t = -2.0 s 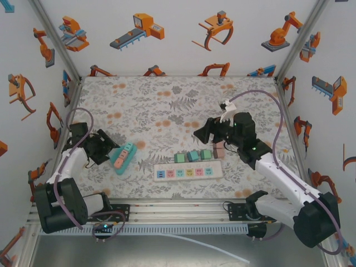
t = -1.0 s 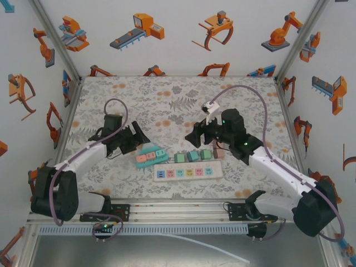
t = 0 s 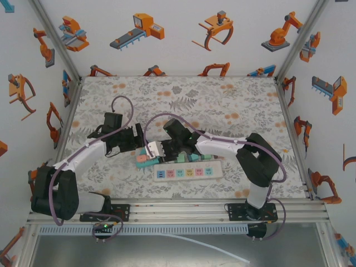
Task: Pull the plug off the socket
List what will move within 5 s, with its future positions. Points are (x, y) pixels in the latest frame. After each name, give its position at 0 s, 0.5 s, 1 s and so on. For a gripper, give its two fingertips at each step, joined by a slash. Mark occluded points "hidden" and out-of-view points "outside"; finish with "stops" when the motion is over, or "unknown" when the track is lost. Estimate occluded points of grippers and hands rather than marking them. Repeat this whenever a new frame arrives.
teal plug: hidden hidden hidden hidden hidden hidden hidden hidden (170, 140) (202, 131) (202, 140)
robot's left gripper: (136, 140)/(147, 137) (138, 148)/(148, 145) (139, 149)/(148, 145) (140, 148)/(149, 145) (140, 148)/(148, 145) (140, 148)/(149, 144) (140, 148)/(149, 144) (140, 147)/(148, 144) (133, 137)/(146, 133) (157, 132)/(166, 136) (156, 134)/(167, 141)
robot's right gripper: (156, 160)/(154, 152) (154, 159)/(152, 152) (154, 158)/(153, 152) (154, 158)/(153, 151) (154, 157)/(153, 151) (155, 158)/(153, 152) (155, 158)/(154, 152) (153, 157)/(152, 150) (161, 128)/(165, 123) (208, 120)/(213, 122) (205, 131)/(209, 133)

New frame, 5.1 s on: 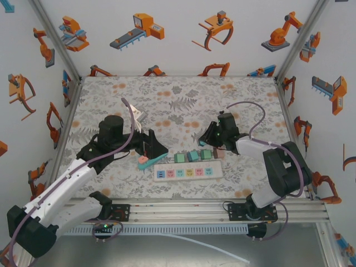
robot's left gripper: (156, 133)/(167, 141) (155, 132)/(167, 140) (144, 131)/(160, 136) (125, 134)/(141, 130) (122, 142)/(134, 136) (126, 144)/(135, 139) (133, 148)/(141, 144) (136, 148)/(143, 145) stops
robot's right gripper: (204, 131)/(209, 134) (204, 135)/(211, 138) (210, 128)/(218, 130) (174, 135)/(179, 126) (153, 158)/(149, 147) (148, 162)/(145, 154) (145, 160)/(142, 153) (145, 159)/(142, 153) (145, 158)/(143, 152) (145, 156)/(143, 150) (142, 151)/(141, 145)

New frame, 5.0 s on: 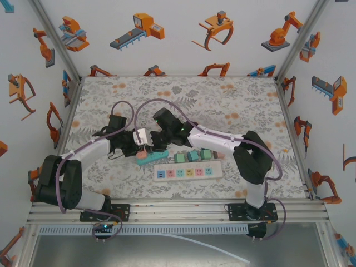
dusty pink plug: (150, 149) (155, 136) (183, 135) (189, 141) (188, 144) (190, 146) (192, 146) hidden hidden hidden hidden
robot's left gripper: (137, 146)/(144, 143) (131, 143)/(142, 139) (151, 134)/(162, 137) (152, 139)/(164, 147) (150, 138)/(163, 146) (150, 138)/(163, 146) (141, 136)/(158, 141) (113, 138)/(131, 133) (102, 149)/(118, 137) (105, 150)/(121, 138) (127, 149)/(135, 144)
robot's right gripper: (142, 152)/(141, 145) (147, 132)/(150, 126) (188, 118)/(194, 118) (192, 129)/(197, 131) (192, 132)/(197, 134) (193, 135)/(200, 138) (193, 128)/(201, 129) (153, 142)/(156, 130) (140, 159)/(136, 147) (139, 160)/(137, 155) (144, 166)/(141, 161)

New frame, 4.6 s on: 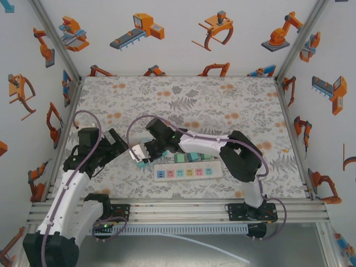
salmon plug: hidden hidden (146, 161) (146, 161) hidden hidden (144, 161) (154, 144) (170, 132) (176, 143) (177, 148)
robot's left gripper: (108, 149)/(123, 139) (132, 148)/(139, 144) (137, 151)/(143, 148) (139, 151)/(145, 148) (139, 151)/(145, 148) (140, 151)/(145, 148) (140, 151)/(146, 148) (128, 153)/(140, 149) (139, 140)/(151, 141) (151, 149)/(163, 157) (148, 147)/(162, 155)
robot's right gripper: (140, 162)/(137, 156) (144, 166)/(141, 161) (144, 166)/(141, 161) (144, 164)/(141, 159) (145, 165)/(142, 160) (144, 165)/(142, 160) (141, 166)/(138, 159) (145, 144)/(148, 138) (178, 126)/(183, 127) (178, 139)/(183, 141) (178, 139)/(183, 141)

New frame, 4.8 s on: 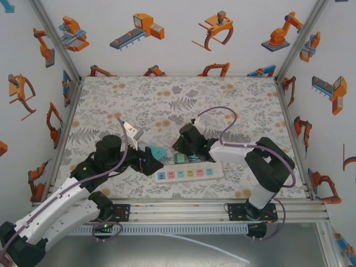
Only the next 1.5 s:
robot's left gripper: (149, 148)/(162, 156) (145, 146)/(160, 154) (115, 142)/(135, 143) (91, 141)/(111, 136)
robot's right gripper: (178, 139)/(183, 141) (180, 139)/(187, 142) (211, 118)/(222, 123) (255, 125)/(272, 132)

